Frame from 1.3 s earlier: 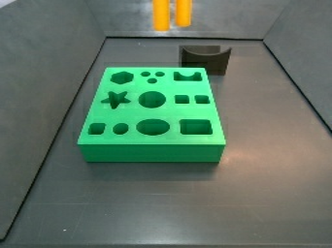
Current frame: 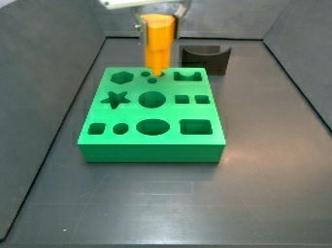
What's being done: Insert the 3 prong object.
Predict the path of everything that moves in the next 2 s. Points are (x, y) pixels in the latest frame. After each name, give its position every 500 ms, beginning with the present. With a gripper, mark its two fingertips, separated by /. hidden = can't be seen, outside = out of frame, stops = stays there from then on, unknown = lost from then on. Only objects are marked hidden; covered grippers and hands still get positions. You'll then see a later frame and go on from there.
orange three-prong peg: (158, 42) (155, 47) (151, 51) (153, 58) (152, 68)
robot gripper: (145, 45)/(175, 38) (142, 49)/(172, 42) (140, 53)/(169, 46) (141, 63)/(170, 55) (140, 74)/(169, 66)

